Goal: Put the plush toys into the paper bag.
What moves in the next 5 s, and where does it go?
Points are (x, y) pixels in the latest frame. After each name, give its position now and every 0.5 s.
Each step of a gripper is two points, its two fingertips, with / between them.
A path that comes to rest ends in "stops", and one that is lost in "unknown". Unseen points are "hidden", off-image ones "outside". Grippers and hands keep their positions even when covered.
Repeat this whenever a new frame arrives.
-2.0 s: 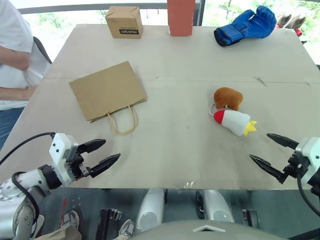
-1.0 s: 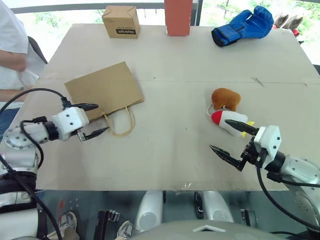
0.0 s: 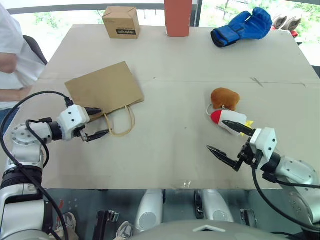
brown paper bag: (105, 92) (105, 92) (115, 103) (137, 113) (134, 113) (134, 111) (136, 109) (143, 107) (151, 107) (153, 107) (150, 108)
white and red rocket plush: (231, 122) (231, 122) (230, 122) (228, 121) (228, 121) hidden (229, 120) (232, 119) (238, 65) (181, 88) (160, 100)
left gripper: (102, 110)/(111, 130) (117, 112)/(125, 127) (155, 110)/(157, 113) (174, 96)/(177, 97) (153, 73)/(154, 74) (145, 73)/(147, 75) (142, 70)/(144, 71) (152, 56)/(154, 58) (161, 59)/(163, 61) (162, 52)/(163, 54) (162, 58)/(163, 59)
right gripper: (222, 121)/(206, 145) (221, 119)/(205, 143) (216, 112)/(202, 130) (161, 113)/(159, 116) (139, 123)/(138, 125) (164, 101)/(156, 111) (200, 87)/(186, 106) (231, 112)/(225, 124) (242, 60)/(235, 73) (181, 83)/(181, 93) (161, 89)/(162, 110)

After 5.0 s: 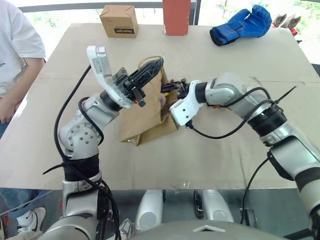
brown paper bag: (150, 108) (150, 108) (148, 108) (149, 108) (143, 113) (143, 113) (139, 113) (139, 113) (151, 107) (169, 97) (170, 98)
white and red rocket plush: (160, 100) (156, 101) (154, 100) (154, 99) hidden (152, 103) (147, 104) (147, 103) (159, 96) (178, 88) (178, 89)
brown plush animal: (223, 98) (223, 98) (199, 97) (170, 95) hidden (156, 113) (150, 114) (150, 114) (158, 106) (171, 94) (174, 97)
left gripper: (162, 58)/(163, 59) (157, 56)/(158, 58) (158, 54)/(160, 56) (161, 53)/(162, 55) (162, 69)/(164, 71) (152, 63)/(154, 65) (145, 60)/(147, 62) (140, 61)/(142, 63) (142, 58)/(144, 59) (146, 53)/(147, 55) (122, 87)/(128, 98)
right gripper: (161, 89)/(162, 110) (221, 76)/(214, 95) (202, 88)/(198, 100) (175, 92)/(174, 101) (160, 103)/(158, 114) (195, 106)/(188, 119) (182, 121)/(181, 122) (182, 121)/(181, 122) (183, 95)/(182, 96) (189, 54)/(187, 56) (215, 91)/(205, 106)

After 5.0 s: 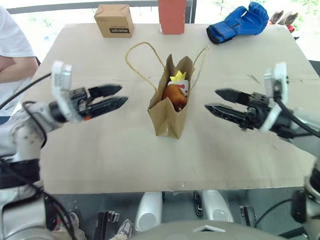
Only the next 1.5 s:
brown paper bag: (170, 98) (168, 94) (167, 89) (182, 93)
white and red rocket plush: (178, 89) (173, 84) (170, 80) hidden
brown plush animal: (174, 97) (165, 90) (163, 85) hidden
left gripper: (122, 87)/(128, 98) (151, 107)/(167, 121) (151, 95)/(169, 104) (162, 97)/(167, 100)
right gripper: (215, 91)/(205, 106) (173, 106)/(171, 109) (169, 104)/(167, 106) (218, 106)/(206, 127)

